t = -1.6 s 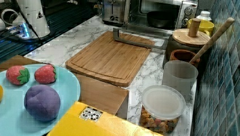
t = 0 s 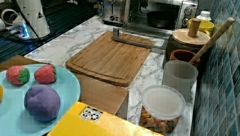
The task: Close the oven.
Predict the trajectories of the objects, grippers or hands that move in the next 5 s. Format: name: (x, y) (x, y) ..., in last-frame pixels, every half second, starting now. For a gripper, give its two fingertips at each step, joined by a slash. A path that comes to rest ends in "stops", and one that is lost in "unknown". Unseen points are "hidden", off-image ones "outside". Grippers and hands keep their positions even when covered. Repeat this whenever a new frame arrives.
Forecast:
glass toaster oven door: (144, 35) (144, 35) (144, 35) (144, 35) (144, 35) (144, 34) (144, 34) (146, 30) (147, 26) (150, 21) (152, 16)
robot gripper: outside outside (137, 30)/(139, 31) (129, 35)/(132, 36) (121, 41)/(124, 41) (124, 40)/(127, 41) (126, 40)/(129, 41) (129, 34)/(132, 35) (130, 30)/(133, 31) outside outside

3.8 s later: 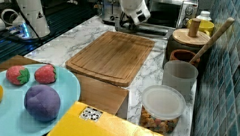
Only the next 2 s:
glass toaster oven door: (146, 27) (149, 23) (151, 18) (153, 14) (153, 14)

